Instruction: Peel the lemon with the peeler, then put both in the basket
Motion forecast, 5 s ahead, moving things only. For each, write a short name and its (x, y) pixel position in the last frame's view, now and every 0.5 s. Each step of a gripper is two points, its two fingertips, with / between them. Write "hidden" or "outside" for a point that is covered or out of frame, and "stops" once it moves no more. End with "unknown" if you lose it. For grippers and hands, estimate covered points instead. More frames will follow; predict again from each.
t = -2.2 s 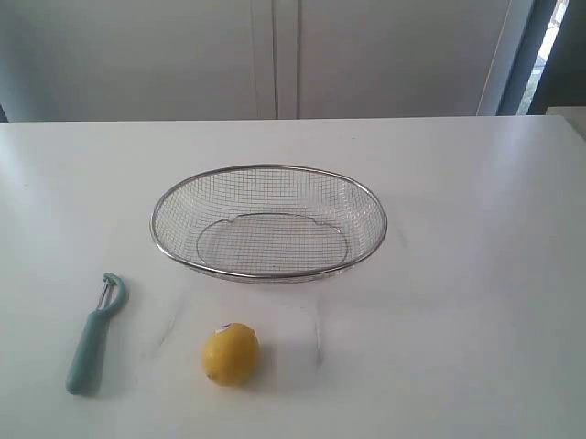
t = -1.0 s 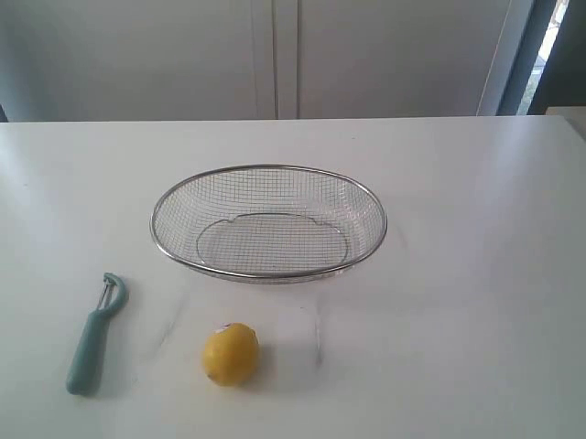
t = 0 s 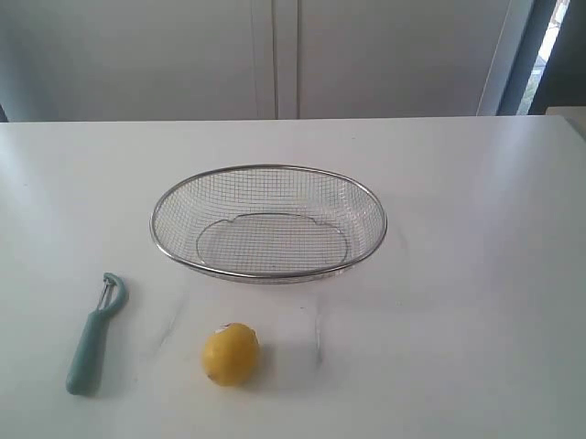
robot's right gripper: outside outside outside outside (550, 319)/(550, 319) (517, 329)/(517, 329) (490, 340)/(490, 340) (455, 333)/(455, 333) (372, 309)/(372, 309) (295, 315)/(295, 315) (237, 330)/(237, 330)

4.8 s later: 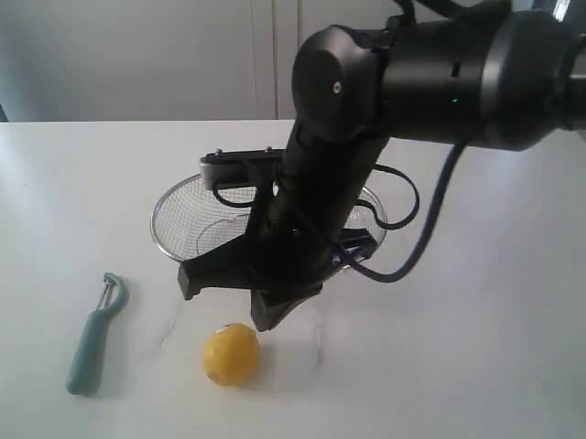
teal peeler: (95, 334) (95, 334) (95, 334) (95, 334) (95, 334) (95, 334) (95, 334) (95, 334) (95, 333) (93, 329) (77, 306)
robot's right gripper: (259, 323)/(260, 323) (197, 332)/(197, 332) (139, 326)/(140, 326) (94, 313)/(94, 313) (70, 305)/(70, 305) (61, 327)/(73, 325) (64, 335)/(104, 326) (66, 344)/(106, 337) (76, 349)/(102, 344) (76, 347)/(102, 342) (57, 315)/(86, 310)

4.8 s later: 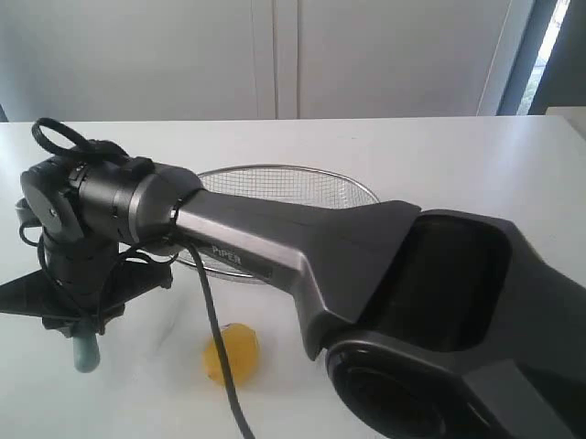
teal peeler: (85, 316) (64, 293) (83, 273) (118, 254) (170, 239) (246, 230) (323, 220) (363, 216) (394, 212) (401, 211) (401, 211)
robot's right gripper: (66, 330)/(93, 325) (41, 304)/(71, 299) (62, 283)/(92, 278) (91, 253)/(120, 249) (168, 243)/(195, 239) (238, 233)/(264, 232) (303, 228)/(327, 229) (371, 223)/(396, 227) (386, 216)/(411, 220) stops

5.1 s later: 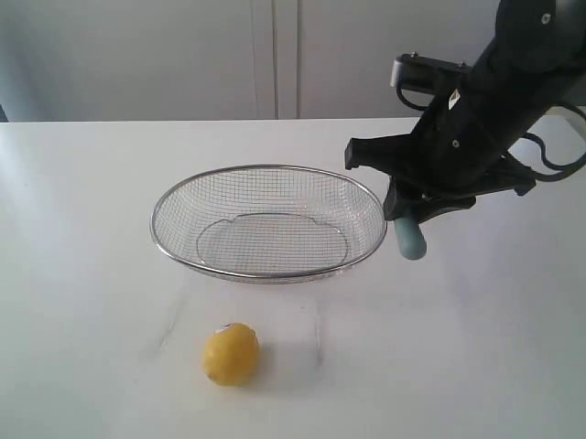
teal peeler: (401, 211) (417, 243) (433, 258) (435, 258) (434, 256) (433, 253) (430, 250) (428, 246) (424, 244) stops
robot's right gripper: (386, 214)/(410, 218) (397, 239)/(423, 242) (416, 269)/(442, 270) (420, 265)/(445, 265) (419, 263)/(444, 263) (416, 258)/(441, 258) (415, 257)/(440, 257) (411, 252)/(436, 252) (407, 249)/(432, 250) stops

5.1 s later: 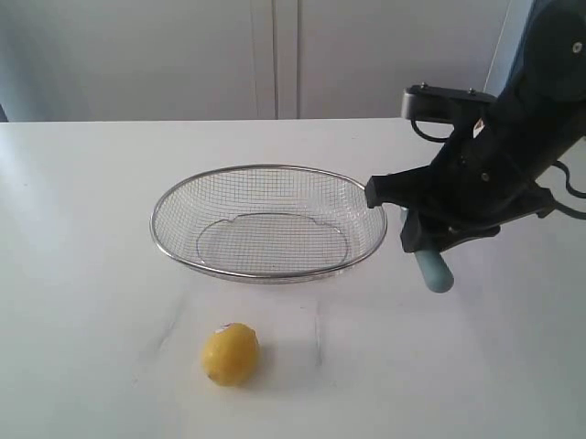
robot's left gripper: outside outside outside outside outside outside (28, 370)/(31, 371) (105, 343)/(109, 345) (175, 337)/(179, 339) (213, 312)/(237, 328) (202, 320)/(252, 355)
robot's right gripper: (405, 246)/(429, 247) (404, 244)/(428, 245) (404, 244)/(428, 245) (403, 244)/(428, 245) (403, 244)/(428, 245) (403, 244)/(428, 245) (402, 241)/(426, 242) (400, 235)/(424, 237) (400, 236)/(424, 237) (411, 247)/(436, 248) (411, 246)/(435, 246)

